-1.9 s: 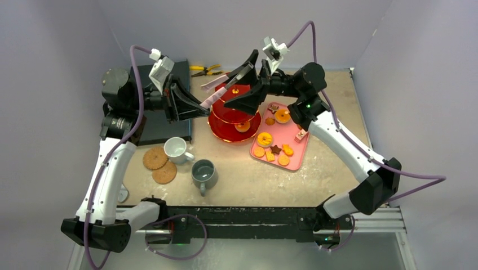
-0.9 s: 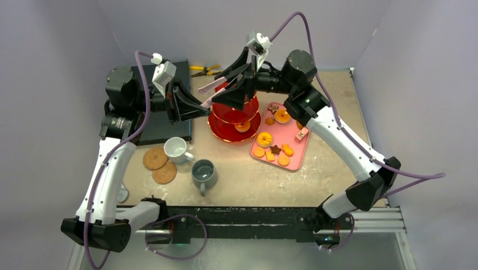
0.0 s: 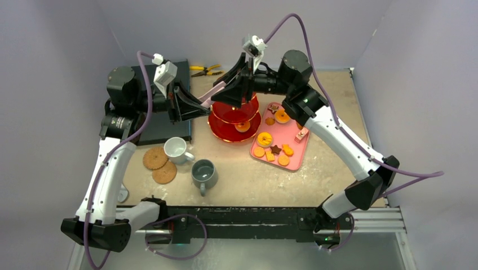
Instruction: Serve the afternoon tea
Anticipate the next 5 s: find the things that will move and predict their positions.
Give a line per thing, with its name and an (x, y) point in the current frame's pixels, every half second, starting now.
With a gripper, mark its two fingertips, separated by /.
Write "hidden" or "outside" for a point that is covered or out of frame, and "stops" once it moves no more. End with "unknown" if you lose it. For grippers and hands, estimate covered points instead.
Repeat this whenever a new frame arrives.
pink tongs: (223, 88) (230, 95) (256, 108) (272, 116) hidden hidden hidden hidden hidden hidden (280, 102)
robot's left gripper: (211, 108)/(211, 110) (206, 92)/(211, 113) (199, 83)/(208, 106) (196, 84)/(207, 105) stops
robot's right gripper: (211, 97)/(213, 85) (218, 99)/(224, 89) (253, 108)/(265, 103) (274, 106)/(287, 105) (280, 104)/(292, 105) (279, 107)/(291, 108) (279, 108)/(292, 108) (279, 107)/(293, 108) (277, 108)/(292, 108) (277, 108)/(289, 108) (281, 92)/(293, 94)

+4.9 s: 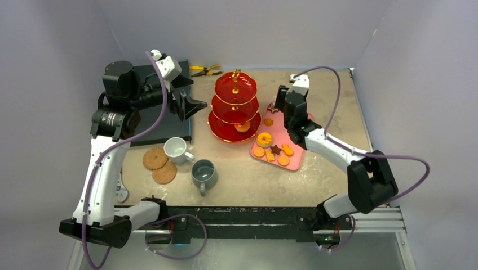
pink tongs: (282, 103) (270, 100) (258, 105) (256, 106) (265, 107) (276, 115) hidden hidden hidden hidden (261, 119)
orange donut: hidden (265, 98) (251, 106) stops
robot's right gripper: (281, 94)/(294, 96) (265, 93)/(277, 93) (254, 97)/(268, 95) (253, 100)/(268, 98) (263, 98)/(278, 97) (280, 116)/(294, 118) (295, 126)/(310, 131) (298, 128)/(312, 133) (303, 128)/(310, 131) (298, 115)/(305, 117) (257, 111)/(264, 110)

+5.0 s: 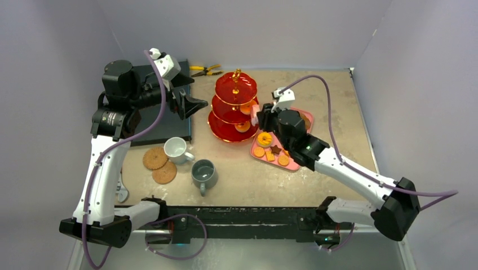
pink tongs: (262, 119) (251, 116) (247, 116) (248, 115) hidden hidden hidden hidden hidden hidden (262, 125)
pink cake slice: (255, 114) (243, 113) (239, 113) stops
robot's right gripper: (259, 112)/(266, 110) (247, 110)/(253, 108) (243, 108)/(251, 106) (245, 107)/(256, 105) (267, 129)/(277, 129) (278, 141)/(288, 143) (277, 137)/(287, 139) (275, 134)/(285, 136) (275, 136)/(287, 138) (276, 135)/(286, 137) (269, 119)/(279, 120)

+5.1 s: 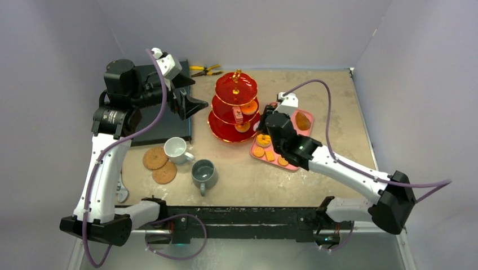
pink tongs: (262, 125) (246, 130) (242, 132) (240, 134) (242, 132) hidden hidden hidden hidden hidden hidden
robot's right gripper: (263, 115)/(273, 117) (245, 121)/(255, 121) (241, 125)/(250, 125) (240, 126)/(250, 128) (245, 125)/(255, 127) (264, 138)/(272, 140) (274, 147)/(284, 151) (273, 146)/(284, 149) (270, 143)/(282, 146) stops

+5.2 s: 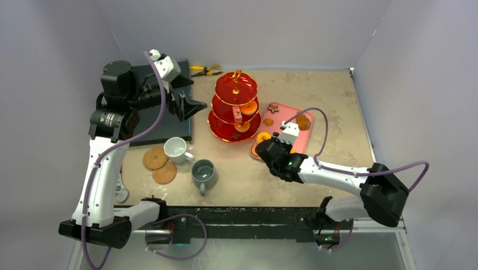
pink tongs: hidden hidden hidden hidden hidden (258, 130) (246, 131) (246, 131) (260, 133) (268, 135) (270, 136)
robot's right gripper: (274, 142)/(280, 144) (271, 141)/(279, 142) (269, 138)/(280, 141) (269, 139)/(280, 141) (271, 137)/(280, 140) (259, 124)/(267, 126) (245, 122)/(253, 123) (245, 123)/(256, 126) (257, 127)/(267, 130) (262, 136)/(272, 139) (261, 136)/(271, 139)

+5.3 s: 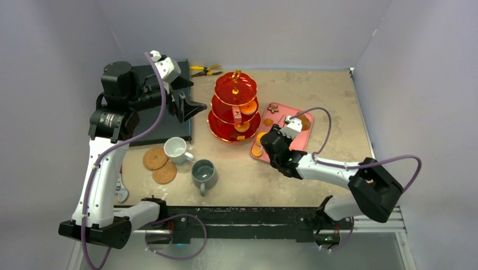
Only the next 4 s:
robot's right gripper: (270, 133)/(279, 136) (267, 129)/(277, 132) (262, 126)/(271, 130) (261, 130)/(270, 134) (261, 132)/(270, 135) (270, 137)/(279, 140) (266, 139)/(275, 142) (262, 136)/(271, 139) (261, 136)/(271, 139)

